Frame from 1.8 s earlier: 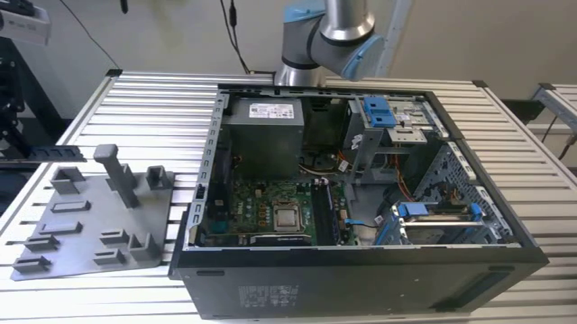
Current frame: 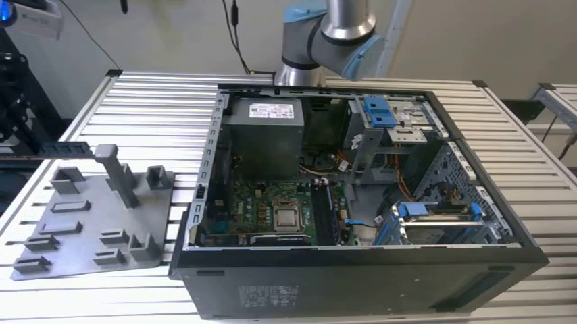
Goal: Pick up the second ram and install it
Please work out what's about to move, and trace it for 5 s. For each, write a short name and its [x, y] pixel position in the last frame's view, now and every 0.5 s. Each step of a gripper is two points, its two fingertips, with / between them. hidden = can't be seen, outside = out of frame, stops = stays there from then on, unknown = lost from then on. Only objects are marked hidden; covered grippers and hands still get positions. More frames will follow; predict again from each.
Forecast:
RAM stick: [34, 150] [43, 150] [55, 150] [66, 150] [78, 150] [92, 150] [106, 150] [121, 150] [135, 150] [150, 150] [165, 150]
gripper: [32, 150]/[31, 153] [42, 150]/[40, 153] [53, 150]/[52, 153] [64, 150]/[63, 153] [77, 150]/[75, 153] [91, 150]/[90, 153] [105, 150]/[104, 153] [120, 150]/[119, 153] [135, 150]/[134, 153] [151, 150]/[151, 153] [168, 150]/[168, 153]

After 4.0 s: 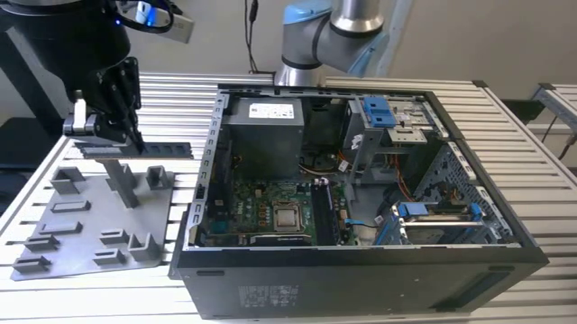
RAM stick: [135, 150] [150, 150] [165, 150] [180, 150] [200, 151] [221, 151] [240, 151] [259, 151] [278, 150] [295, 150] [312, 150]
gripper: [135, 150]/[134, 153] [151, 150]/[151, 153] [168, 150]/[168, 153] [185, 150]/[185, 153] [203, 150]/[203, 153] [221, 150]/[221, 153] [240, 150]/[240, 153] [258, 150]/[258, 153] [276, 150]/[276, 153] [294, 150]/[294, 153] [312, 150]/[312, 153]

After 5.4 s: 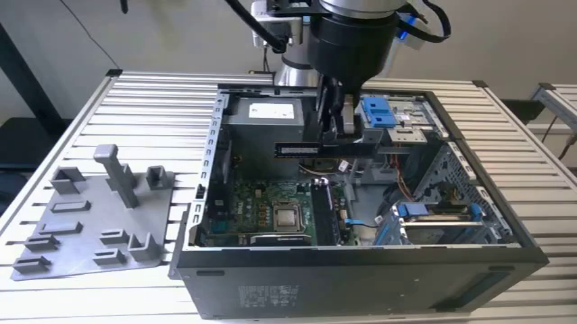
RAM stick: [325, 150] [341, 150] [349, 150] [348, 149] [346, 142] [343, 134] [341, 126] stops
gripper: [326, 150]/[326, 153] [342, 150]/[342, 153] [346, 150]/[347, 153] [346, 148]/[347, 151] [344, 141]/[345, 144] [341, 133]/[342, 135] [339, 125]/[339, 127] stops

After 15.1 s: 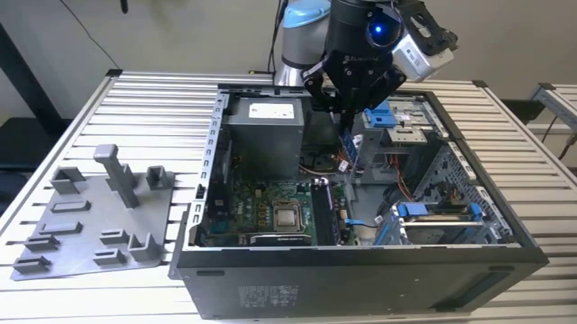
RAM stick: [344, 135] [344, 136] [343, 137] [342, 140] [340, 141] [340, 143] [340, 143] [340, 143] [339, 144] [338, 147] [337, 151]
gripper: [344, 131]/[341, 131] [343, 131]/[340, 132] [341, 132]/[338, 132] [341, 134]/[338, 134] [340, 136]/[337, 136] [340, 137]/[337, 137] [340, 138]/[337, 138] [340, 138]/[337, 138] [339, 139]/[336, 139] [339, 141]/[336, 141] [338, 145]/[335, 145]

